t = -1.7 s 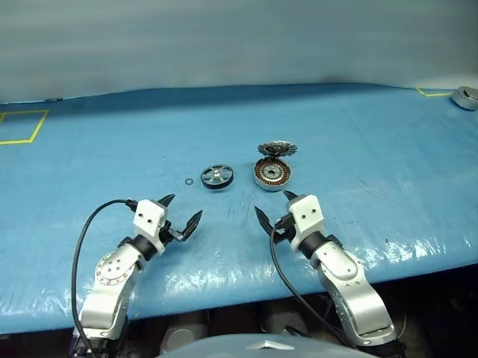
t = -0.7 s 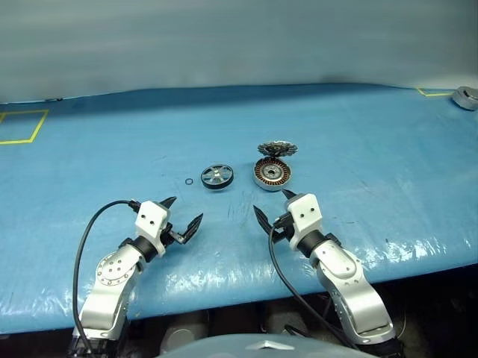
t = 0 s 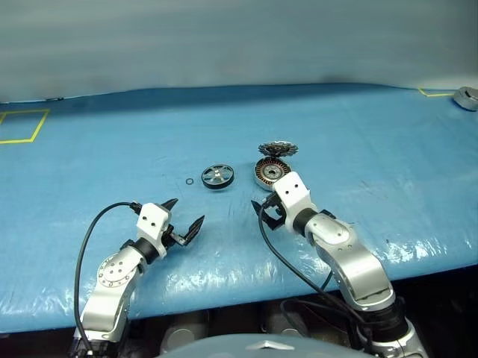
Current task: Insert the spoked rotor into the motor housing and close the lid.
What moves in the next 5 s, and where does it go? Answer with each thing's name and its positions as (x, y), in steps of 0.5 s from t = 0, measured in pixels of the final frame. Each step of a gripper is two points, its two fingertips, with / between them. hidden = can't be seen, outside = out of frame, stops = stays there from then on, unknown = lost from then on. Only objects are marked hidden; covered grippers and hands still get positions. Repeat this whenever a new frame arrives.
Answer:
round metal motor housing: (272, 174) (270, 174) (269, 175) (256, 189) (237, 208) (218, 226) (220, 224) stops
round silver motor lid: (277, 148) (276, 151) (275, 153) (260, 166) (240, 183) (220, 200) stops
small black washer: (189, 181) (188, 182) (186, 183) (186, 183) (186, 183) (186, 183) (187, 182) (189, 181) (190, 181) (184, 190) (194, 210)
left gripper: (178, 198)/(205, 216) (181, 200)/(207, 218) (183, 202)/(209, 220) (180, 204)/(206, 220) (174, 204)/(201, 220) (169, 204)/(196, 220) (170, 194)/(196, 209) (171, 183)/(196, 196) (180, 174)/(199, 184) (182, 183)/(192, 190) (193, 206)/(198, 212)
right gripper: (251, 200)/(278, 186) (251, 191)/(279, 178) (251, 182)/(280, 170) (237, 196)/(266, 181) (216, 218)/(246, 199) (196, 239)/(226, 216) (212, 234)/(240, 212) (233, 230)/(256, 209) (243, 228)/(265, 208) (245, 227)/(268, 208) (244, 230)/(267, 211)

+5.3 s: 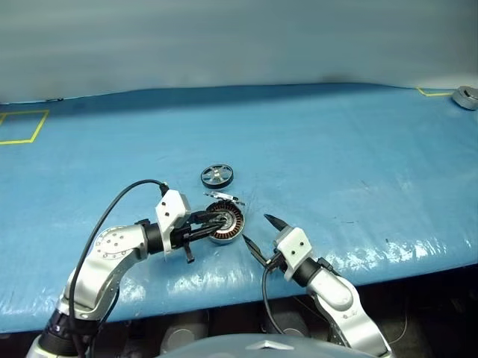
left gripper: (225, 213)/(226, 222) (229, 214)/(231, 227) (226, 217)/(228, 222) (218, 221)/(220, 225) (210, 226)/(212, 228) (202, 228)/(203, 230) (200, 232)/(202, 234) (204, 233)/(206, 235) stops
right gripper: (242, 234)/(264, 214) (243, 240)/(264, 219) (241, 245)/(261, 223) (244, 237)/(256, 223) (246, 229)/(251, 222) (235, 222)/(237, 219) (219, 221)/(221, 219) (218, 221)/(220, 219) (220, 222)/(222, 219) (219, 220)/(221, 218) (215, 222)/(217, 219)

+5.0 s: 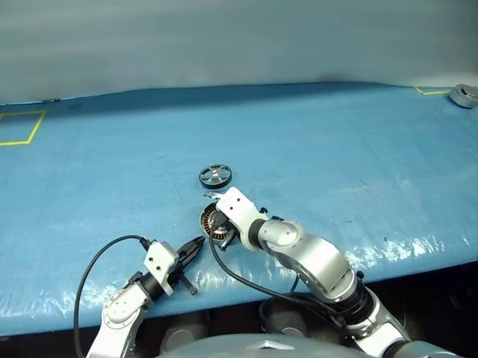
left gripper: (204, 236)/(205, 238) (204, 236)/(205, 238) (203, 236)/(205, 239) (203, 237)/(205, 239) (202, 237)/(204, 239) (194, 233)/(196, 236) (183, 208)/(185, 210) (195, 175)/(197, 181) (207, 164)/(211, 180) (214, 161)/(216, 179) (213, 168)/(215, 183)
right gripper: (215, 222)/(217, 219) (216, 222)/(218, 220) (217, 222)/(219, 220) (217, 222)/(219, 220) (218, 221)/(220, 219) (219, 219)/(221, 217) (241, 229)/(243, 226) (249, 231)/(251, 229) (252, 230)/(254, 228) (254, 229)/(257, 226) (256, 227)/(258, 225)

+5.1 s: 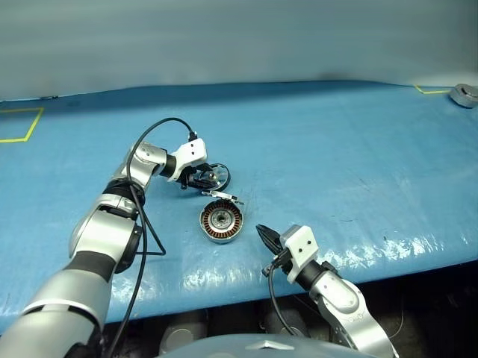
round silver motor lid: (223, 197) (220, 195) (220, 195) (222, 195) (223, 194) (222, 192) stops
spoked rotor: (214, 177) (205, 177) (204, 193) (216, 216) (221, 220) (219, 216) (217, 211) stops
left gripper: (213, 169)/(215, 184) (203, 169)/(205, 181) (202, 185)/(204, 199) (214, 206)/(216, 224) (218, 211)/(218, 228) (216, 206)/(217, 223) (215, 202)/(216, 218) (214, 200)/(216, 217) (213, 200)/(215, 216) stops
right gripper: (256, 227)/(258, 225) (255, 225)/(257, 222) (253, 228)/(256, 225) (252, 232)/(254, 229) stops

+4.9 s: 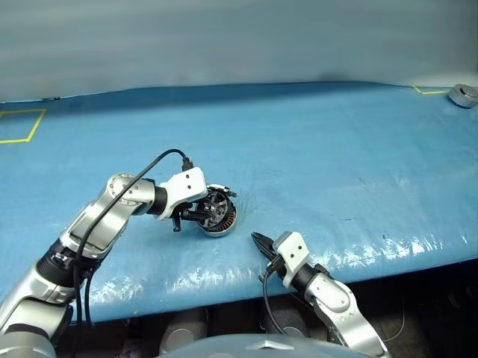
spoked rotor: (214, 210) (217, 214) (217, 214) (217, 215) (217, 215) (216, 216) stops
left gripper: (210, 201)/(211, 216) (214, 199)/(215, 226) (213, 200)/(214, 223) (212, 207)/(213, 213) (212, 208)/(213, 211) (198, 216)/(199, 220) (188, 223)/(189, 226) (190, 230)/(191, 233) (193, 231)/(194, 234) (196, 229)/(198, 232) (206, 229)/(208, 232)
right gripper: (251, 234)/(252, 232) (252, 236)/(253, 233) (252, 236)/(253, 234) (252, 237)/(253, 235) (248, 219)/(249, 217) (227, 214)/(228, 211) (215, 220)/(217, 217) (216, 225)/(218, 222) (221, 225)/(223, 222) (227, 225)/(230, 222) (273, 206)/(276, 203)

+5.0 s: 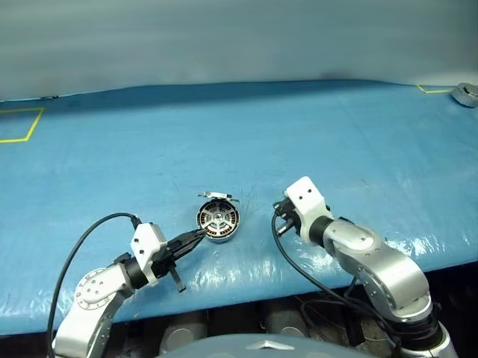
round silver motor lid: (217, 196) (219, 196) (217, 205) (217, 218) (218, 216) (219, 217) (221, 219) (219, 219) stops
left gripper: (206, 229)/(208, 232) (198, 239)/(200, 241) (194, 242)/(196, 244) stops
right gripper: (273, 206)/(276, 203) (238, 178)/(239, 176) (214, 194)/(216, 191) (211, 233)/(212, 230) (209, 211)/(227, 194) (202, 222)/(226, 201) (206, 221)/(227, 202) (204, 220)/(225, 203) (205, 223)/(223, 203) (205, 225)/(223, 205) (205, 227)/(220, 206)

